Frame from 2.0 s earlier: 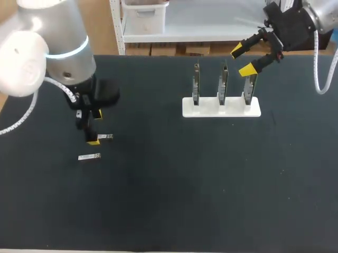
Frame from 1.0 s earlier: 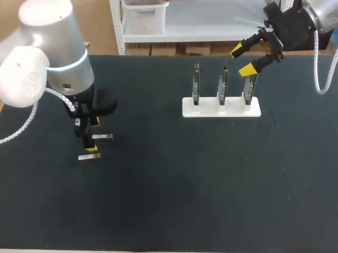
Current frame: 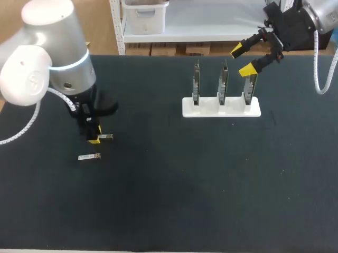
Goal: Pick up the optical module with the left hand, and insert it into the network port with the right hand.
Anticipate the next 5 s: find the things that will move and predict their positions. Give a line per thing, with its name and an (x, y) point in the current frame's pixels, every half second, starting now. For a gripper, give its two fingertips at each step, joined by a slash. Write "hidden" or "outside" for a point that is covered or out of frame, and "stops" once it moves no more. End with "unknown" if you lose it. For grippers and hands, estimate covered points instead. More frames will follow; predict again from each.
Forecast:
small silver optical module: (102, 137) (115, 108) (132, 82) (162, 64) (192, 47) (217, 34) (223, 38) (228, 43) (231, 47) (230, 49) (228, 50)
robot's left gripper: (97, 134)/(96, 142) (104, 128)/(104, 131) (127, 74)/(127, 77) (172, 35)/(173, 37) (208, 39)/(209, 42) (216, 41)/(216, 43) (224, 50)/(224, 53) (230, 52)/(231, 54) (230, 54)/(230, 57) (228, 56)/(228, 59) (226, 57)/(227, 59)

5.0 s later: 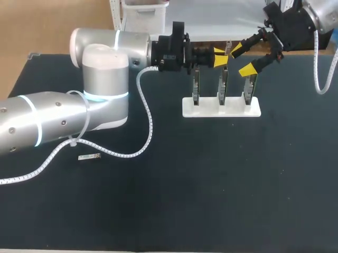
robot's right gripper: (240, 73)/(233, 57) (240, 73)/(233, 57) (240, 73)/(233, 57) (240, 73)/(233, 57) (240, 73)/(233, 57) (239, 68)/(233, 51) (237, 62)/(232, 44) (235, 62)/(231, 43) (234, 61)/(229, 42) (231, 59)/(227, 41) (229, 51)/(228, 48)

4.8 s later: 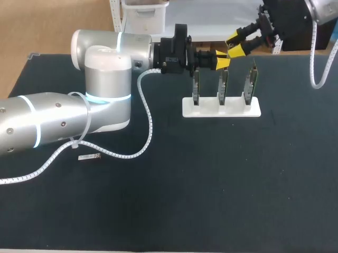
robot's left gripper: (228, 59)/(229, 62) (228, 60)/(229, 63) (226, 53)/(229, 68) (218, 57)/(223, 75) (217, 59)/(221, 79) (219, 61)/(221, 80) (217, 63)/(219, 82) (217, 64)/(219, 83) (217, 66)/(218, 85) stops

